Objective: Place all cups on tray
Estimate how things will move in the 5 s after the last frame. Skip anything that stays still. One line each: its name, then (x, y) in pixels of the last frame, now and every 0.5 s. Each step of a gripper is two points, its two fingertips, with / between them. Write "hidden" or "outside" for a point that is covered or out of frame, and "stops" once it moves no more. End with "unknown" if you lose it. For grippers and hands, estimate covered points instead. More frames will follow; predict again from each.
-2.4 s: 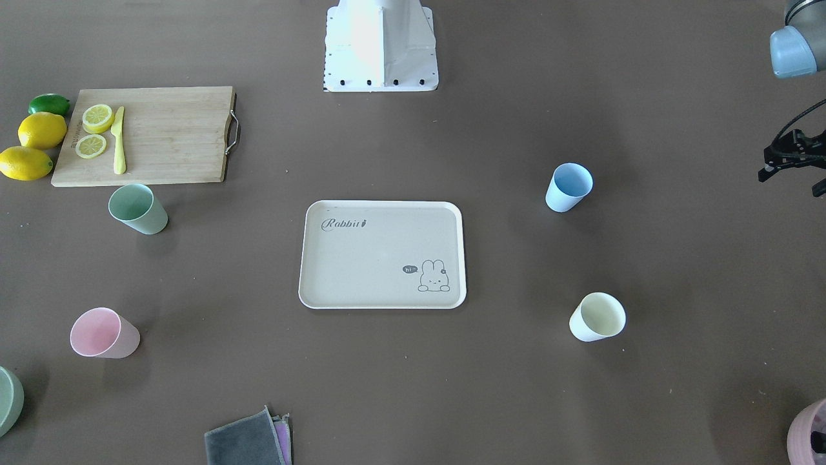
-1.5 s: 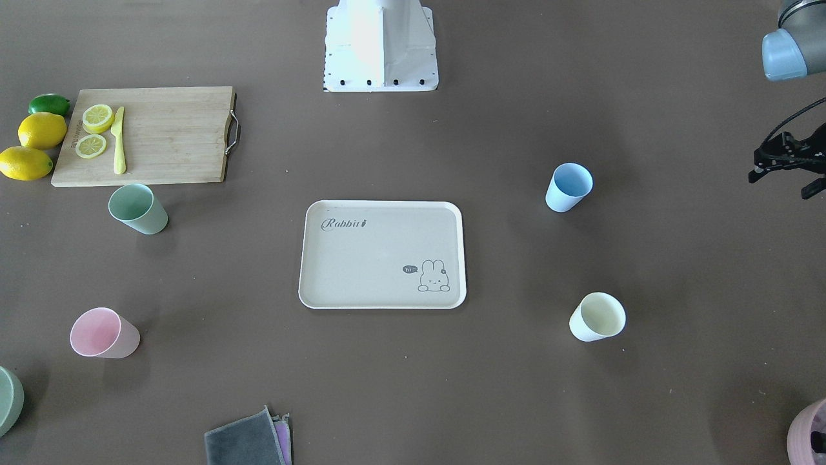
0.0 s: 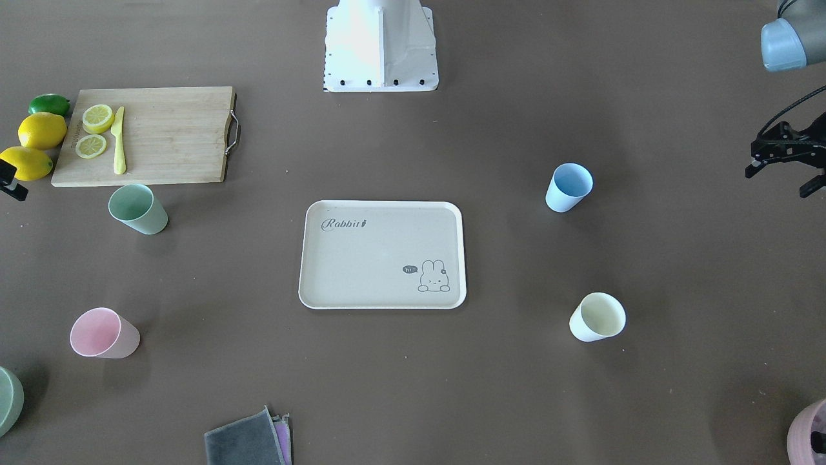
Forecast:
green cup: (137, 209) (137, 209) (137, 209) (152, 210) (182, 212) (248, 211) (310, 211) (317, 212) (325, 213) (332, 214) (332, 214)
blue cup: (569, 187) (569, 187) (569, 187) (569, 187) (569, 187) (569, 187) (561, 189) (514, 199) (466, 208) (424, 217) (425, 218)
robot's left gripper: (800, 194)/(749, 175) (801, 196)/(750, 178) (799, 197)/(749, 181) (797, 197)/(746, 183) (708, 178)/(662, 170) (621, 174)/(579, 171) (602, 184)/(569, 181) (561, 189)/(558, 188) (484, 205)/(483, 205) (444, 217)/(442, 217) (459, 219)/(419, 217)
robot's right gripper: (55, 200)/(9, 206) (128, 207)/(83, 210) (146, 206)/(106, 209) (141, 210)/(129, 210) (165, 214)/(163, 214) (254, 215)/(252, 216) (300, 213)/(298, 214) (317, 214)/(314, 214) (297, 227)/(260, 229) (176, 273)/(126, 278) (93, 309)/(39, 315)

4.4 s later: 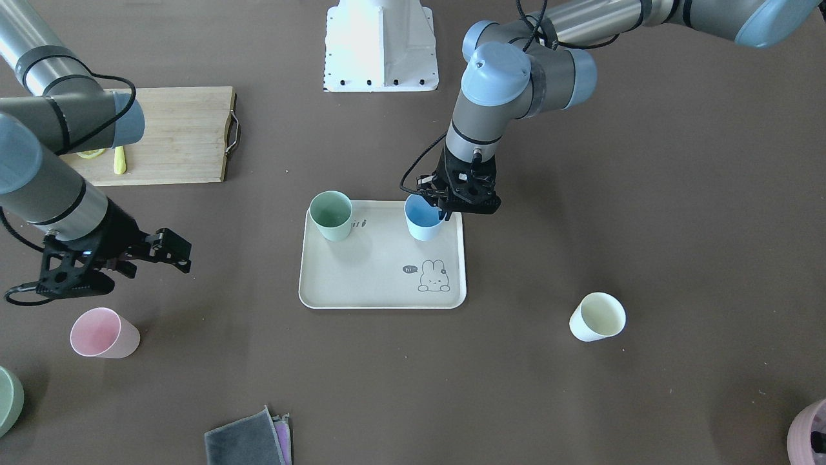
pink cup: (105, 333) (105, 333) (105, 333) (105, 333) (151, 321) (222, 302) (284, 285) (310, 274) (323, 269) stops
cream cup: (598, 316) (598, 316) (598, 316) (598, 316) (598, 316) (598, 316) (593, 316) (568, 314) (531, 304) (483, 286) (435, 269)
robot's left gripper: (445, 217)/(443, 217) (457, 219)/(420, 217) (463, 218)/(418, 216) (486, 230)/(439, 227) (600, 271)/(548, 265) (656, 309)/(605, 305) (651, 319)/(608, 316) (619, 321)/(605, 319) (528, 303)/(527, 303) (457, 272)/(456, 272) (493, 267)/(461, 263)
robot's right gripper: (190, 267)/(141, 272) (97, 306)/(43, 313) (87, 329)/(32, 333) (100, 329)/(56, 331) (109, 326)/(106, 326) (205, 312)/(203, 312) (276, 284)/(274, 284) (303, 270)/(301, 270) (322, 267)/(299, 268) (307, 276)/(261, 275) (233, 286)/(186, 286)

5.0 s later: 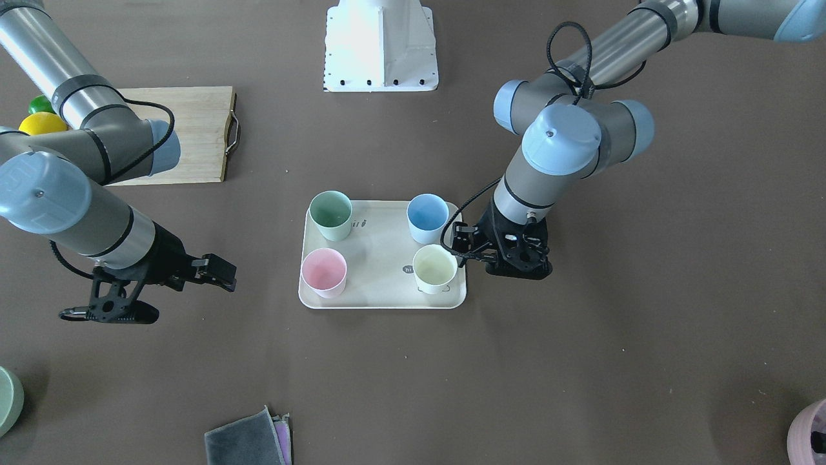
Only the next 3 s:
robot's left gripper: (493, 267)/(461, 263) (619, 260)/(569, 249) (724, 240)/(673, 230) (772, 231)/(722, 225) (823, 215)/(777, 208) outside/(811, 201) outside/(817, 195)
robot's right gripper: (233, 286)/(186, 286) (128, 280)/(80, 282) (42, 258)/outside outside outside outside outside

